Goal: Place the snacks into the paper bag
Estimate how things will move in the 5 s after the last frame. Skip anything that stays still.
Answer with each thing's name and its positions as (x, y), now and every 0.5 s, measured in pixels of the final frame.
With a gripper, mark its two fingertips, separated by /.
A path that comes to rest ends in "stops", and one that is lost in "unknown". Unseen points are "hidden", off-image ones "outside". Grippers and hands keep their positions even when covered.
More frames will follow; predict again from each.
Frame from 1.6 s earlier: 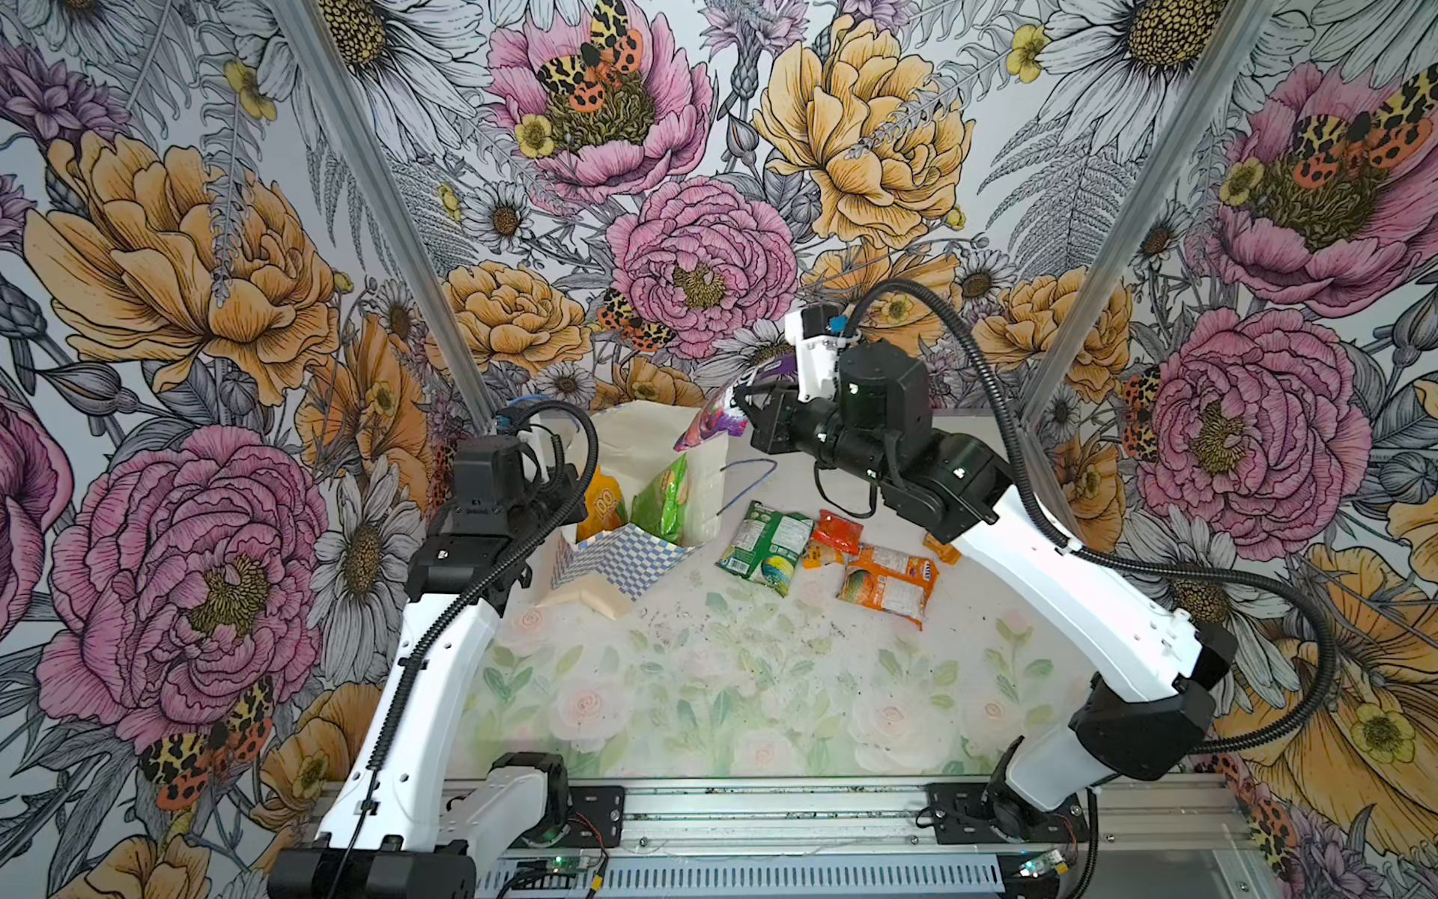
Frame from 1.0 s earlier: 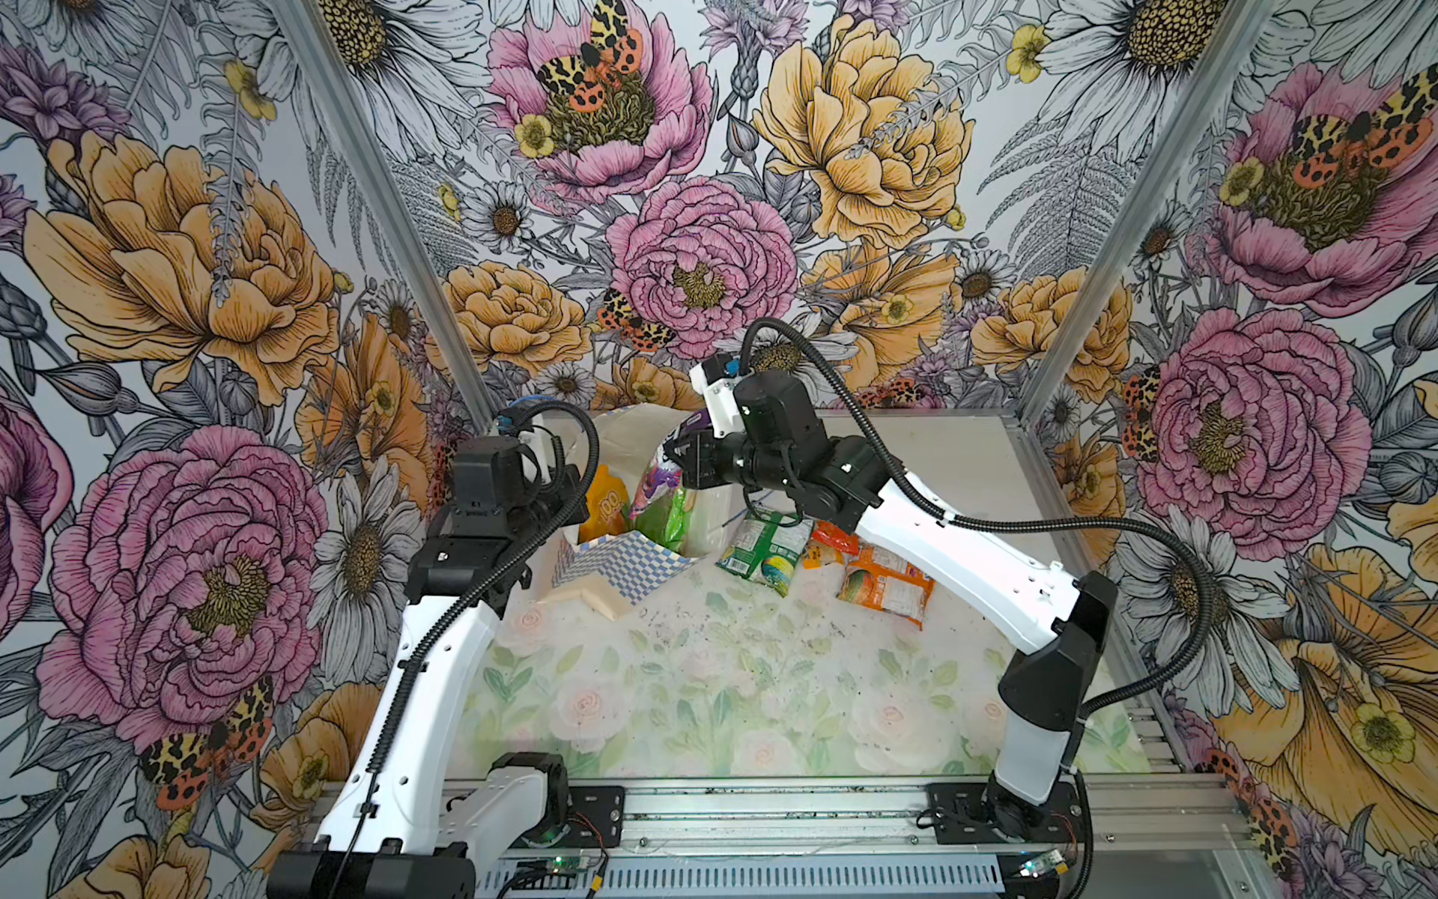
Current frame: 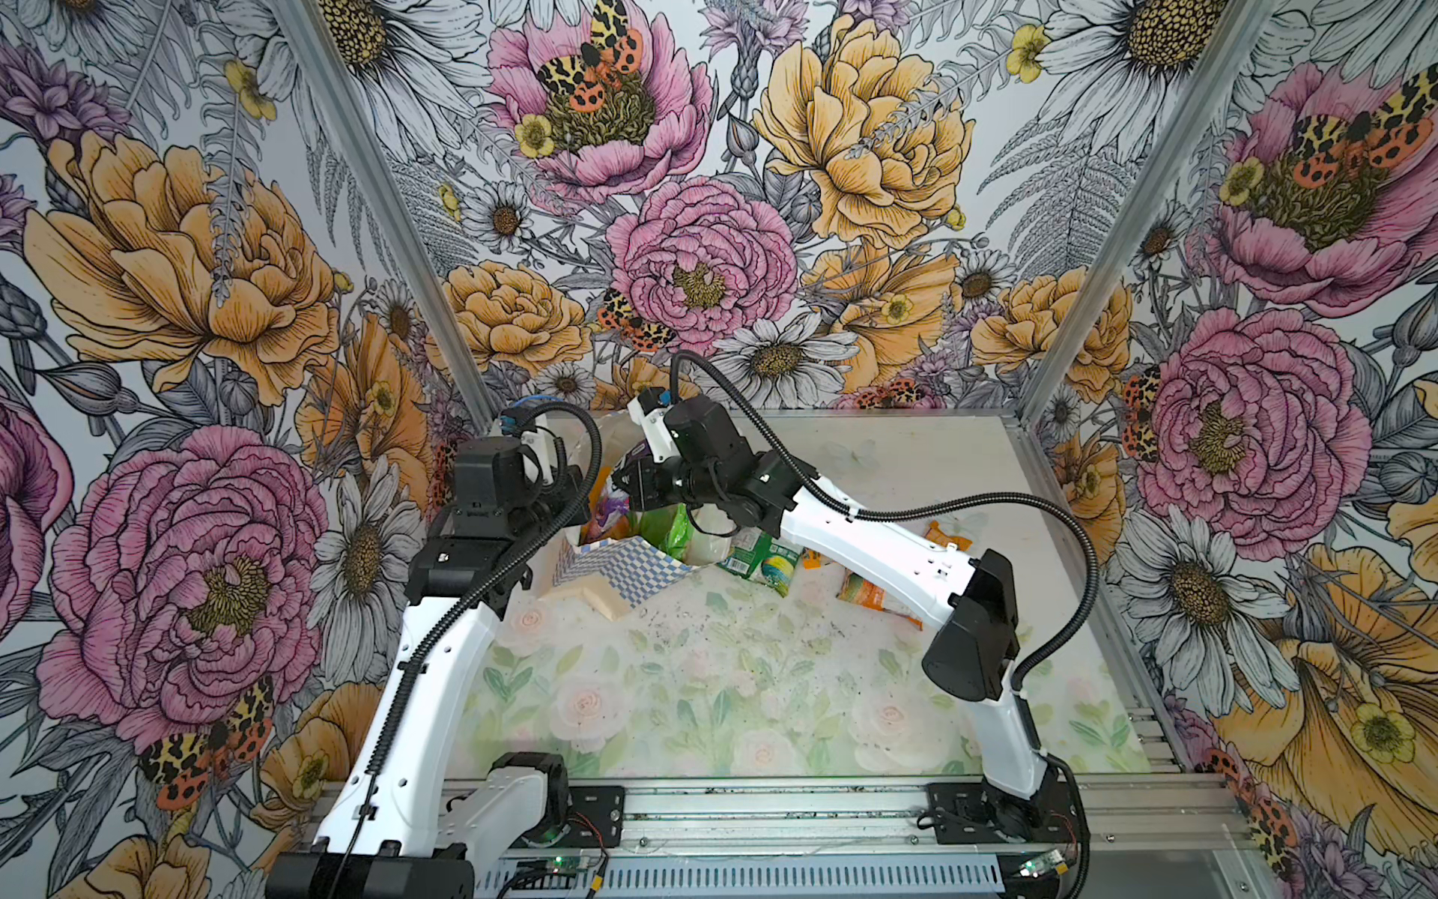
purple snack packet: (616, 506) hidden hidden hidden (654, 533) (658, 530) (661, 528) (661, 528) (646, 517) (631, 506) (627, 503)
robot's left gripper: (579, 476)/(580, 476) (579, 476)/(580, 476) (579, 476)/(580, 476) (579, 476)/(580, 476) (580, 475)/(581, 475) (580, 475)/(581, 475) (580, 476)/(581, 476) (579, 476)/(580, 476) (546, 479)/(548, 479) stops
robot's right gripper: (614, 479)/(616, 479) (601, 480)/(602, 480) (608, 505)/(609, 505) (603, 506)/(614, 505) (585, 498)/(610, 495) (586, 485)/(626, 482) (672, 455)/(714, 454) (839, 465)/(880, 474) (827, 515)/(866, 527) (691, 500)/(729, 501) (670, 480)/(707, 482)

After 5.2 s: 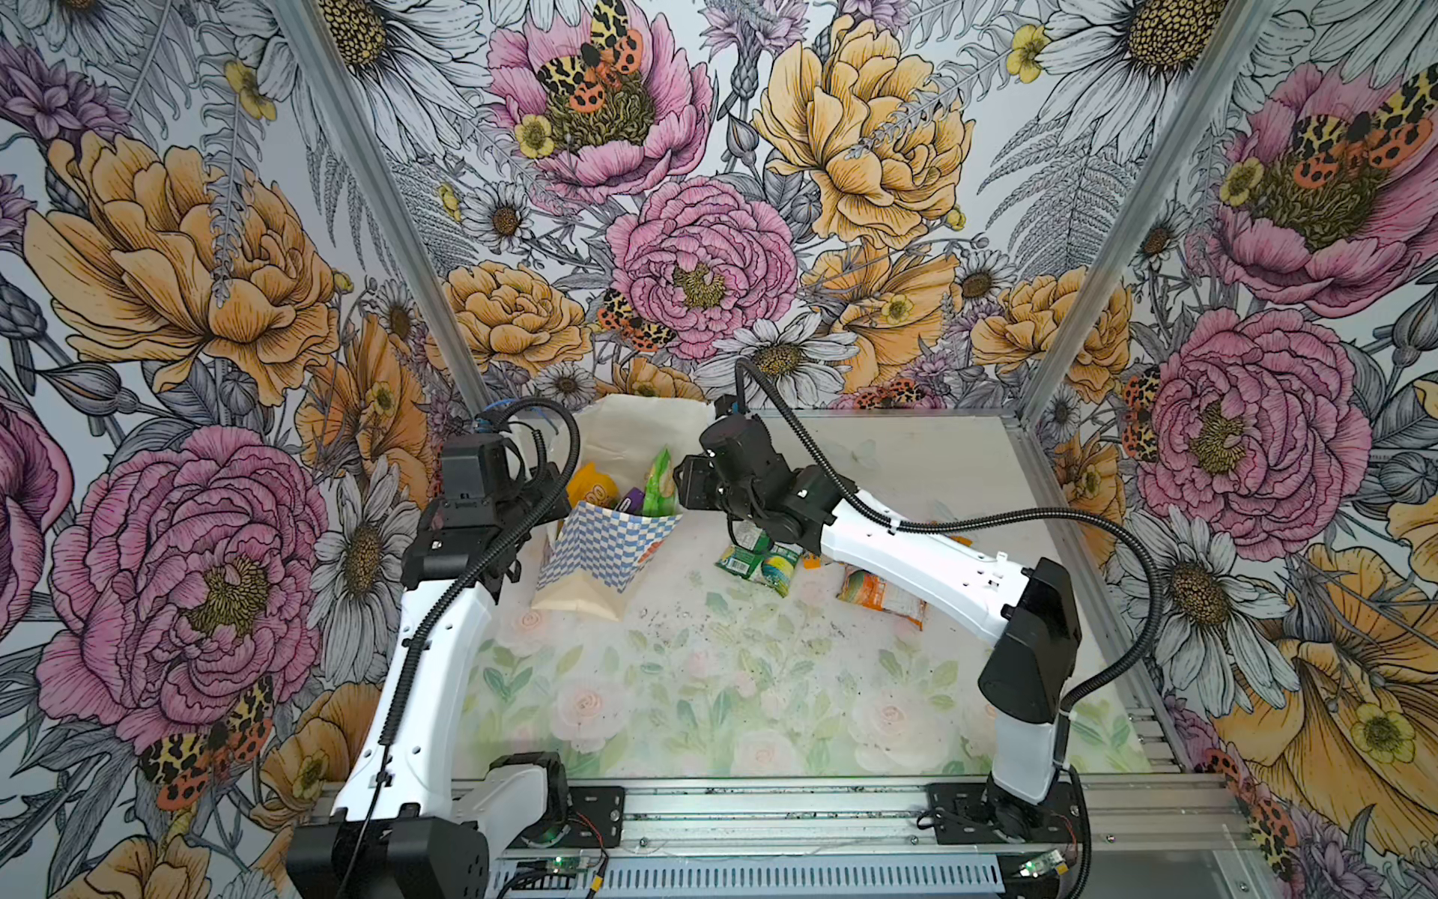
blue checkered paper bag: (618, 503) (620, 503) (624, 502) (637, 502) (652, 503) stops
purple snack packet: (629, 503) (636, 503) (642, 511) (649, 515) (658, 519) stops
robot's left gripper: (553, 479)/(554, 479) (559, 478)/(560, 478) (565, 477)/(566, 477) (581, 481)/(582, 481) (592, 489)/(594, 489) stops
robot's right gripper: (676, 471)/(702, 473) (679, 471)/(701, 472) (693, 469)/(694, 469) (693, 450)/(694, 450) (693, 448)/(704, 448) (706, 433)/(755, 428) (886, 485)/(936, 491) (931, 570)/(967, 596) (918, 582)/(942, 603) (914, 592)/(918, 596) (919, 589)/(920, 590)

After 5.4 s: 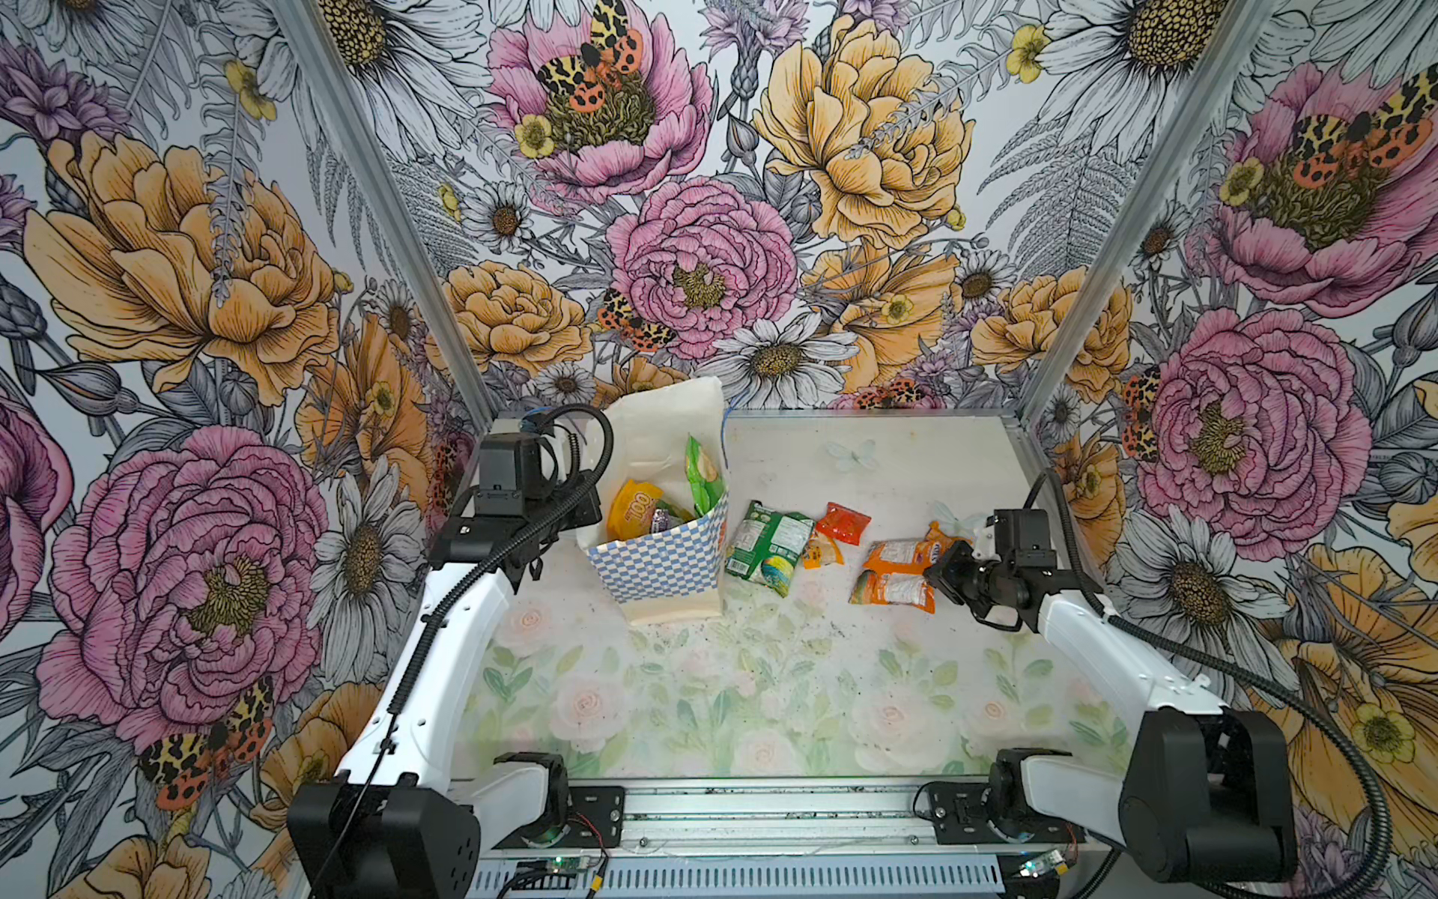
orange and white snack bag: (899, 571) (912, 510) (879, 408) (822, 318) (723, 387) (690, 468) (672, 489) (649, 500) (645, 507) (641, 512) (637, 515)
robot's right gripper: (925, 572)/(926, 573) (919, 500)/(920, 501) (890, 392)/(891, 393) (830, 306)/(831, 307) (723, 379)/(724, 379) (694, 452)/(695, 452) (664, 482)/(665, 482) (661, 485)/(663, 485) (636, 500)/(637, 500) (637, 500)/(638, 501) (621, 496)/(639, 497)

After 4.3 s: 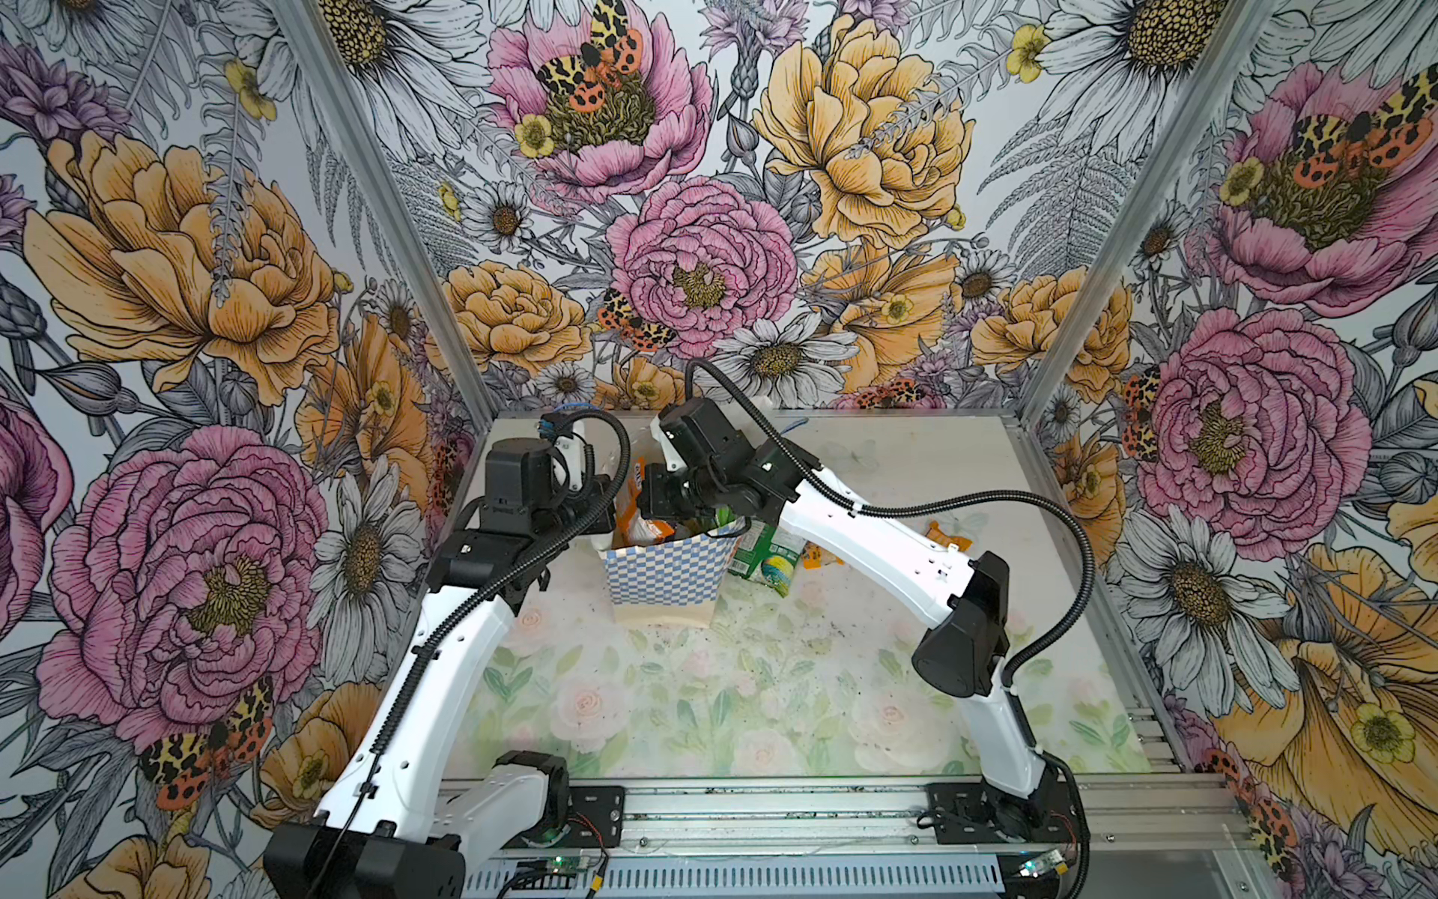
green and white snack bag: (766, 546) (766, 546) (766, 546) (766, 546) (766, 546) (766, 546) (766, 546) (766, 546) (766, 549) (768, 567) (768, 578)
robot's right gripper: (640, 500)/(641, 500) (631, 500)/(632, 500) (624, 468)/(656, 469) (745, 400)/(780, 402) (908, 438)/(939, 455) (904, 520)/(931, 542) (829, 556)/(856, 574) (809, 479)/(837, 486) (768, 504)/(797, 504) (775, 544)/(797, 543) (783, 565)/(798, 566)

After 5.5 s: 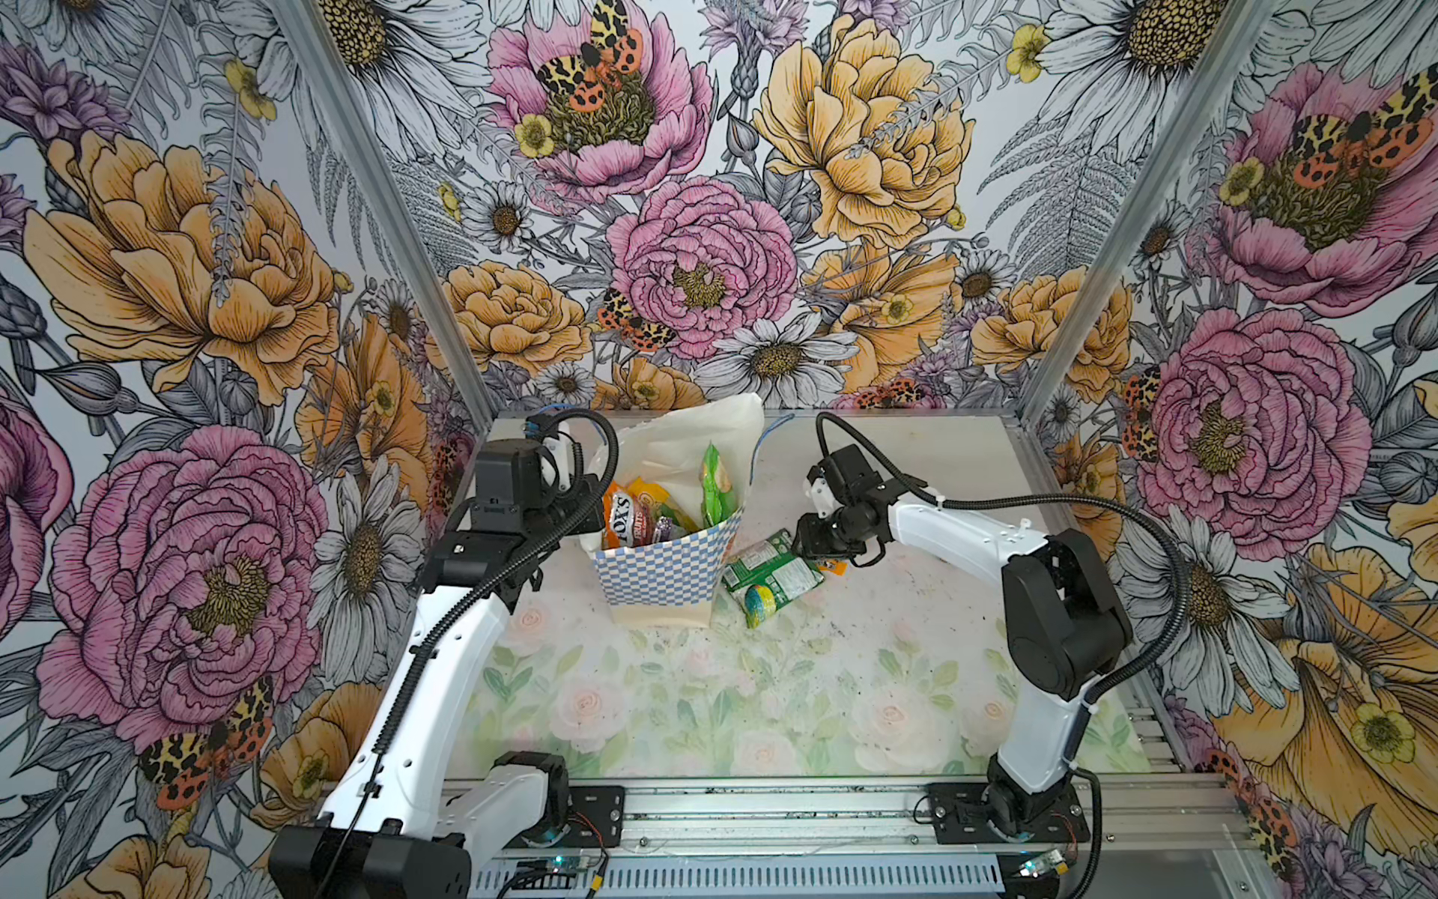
green and white snack bag: (771, 578) (768, 578) (790, 554) (815, 521) (851, 445) (870, 355) (793, 364) (733, 432) (678, 476) (647, 491) (643, 503)
robot's right gripper: (793, 551)/(815, 550) (789, 561)/(797, 561) (797, 559)/(798, 559) (827, 512)/(828, 512) (874, 428)/(875, 429) (884, 347)/(885, 348) (808, 351)/(809, 352) (745, 414)/(747, 414) (687, 459)/(688, 459) (649, 465)/(650, 465) (637, 481)/(639, 481)

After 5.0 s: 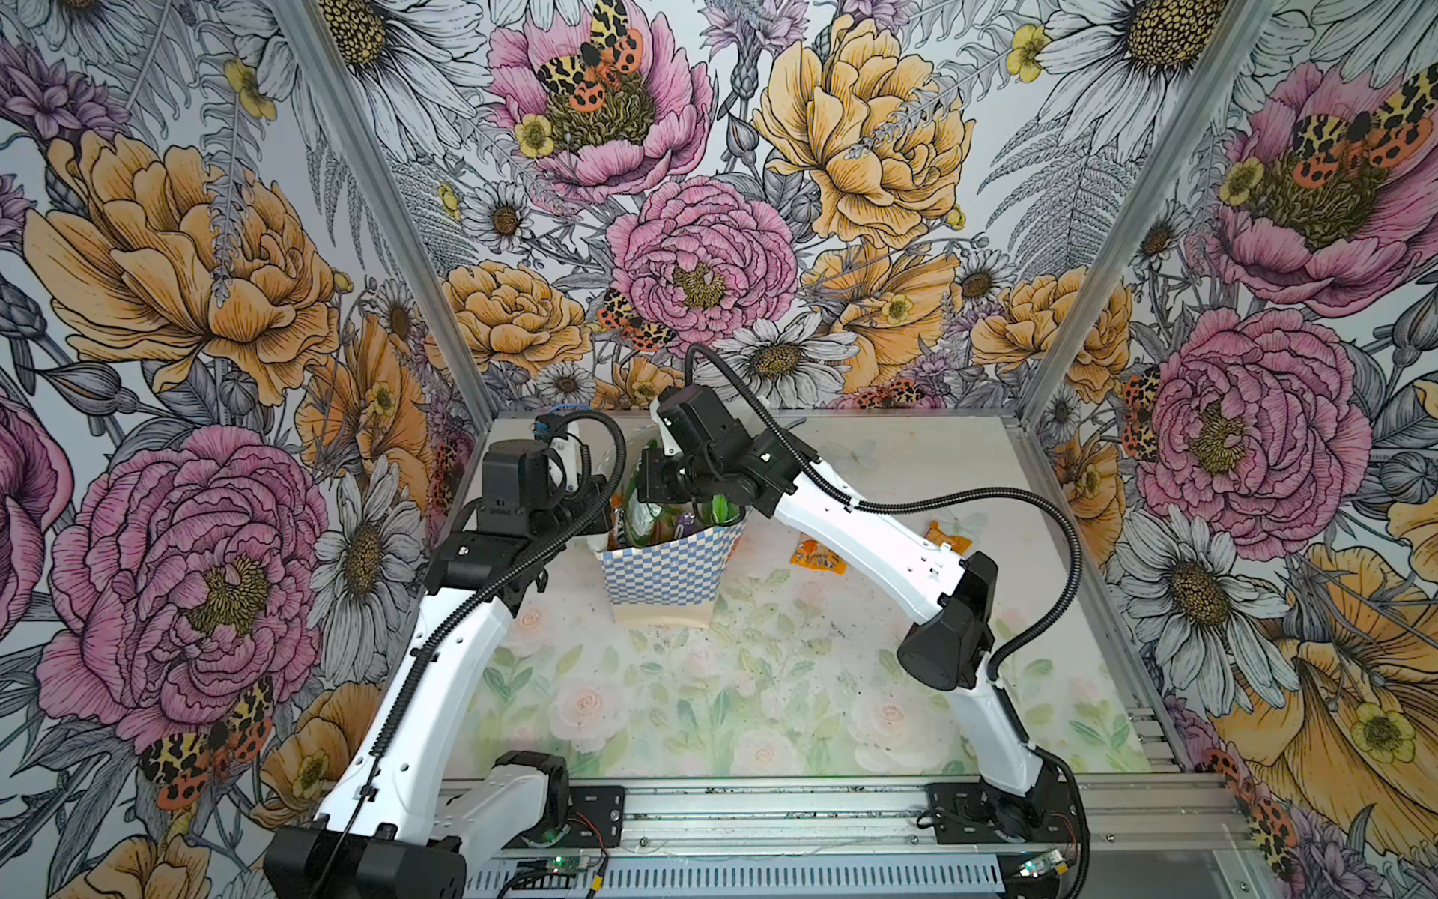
robot's right gripper: (637, 482)/(638, 482) (631, 486)/(633, 486) (617, 480)/(647, 479) (670, 423)/(707, 419) (792, 423)/(833, 422) (903, 475)/(943, 488) (946, 506)/(979, 529) (964, 529)/(985, 553) (958, 541)/(970, 557) (955, 549)/(960, 556) (952, 548)/(952, 549)

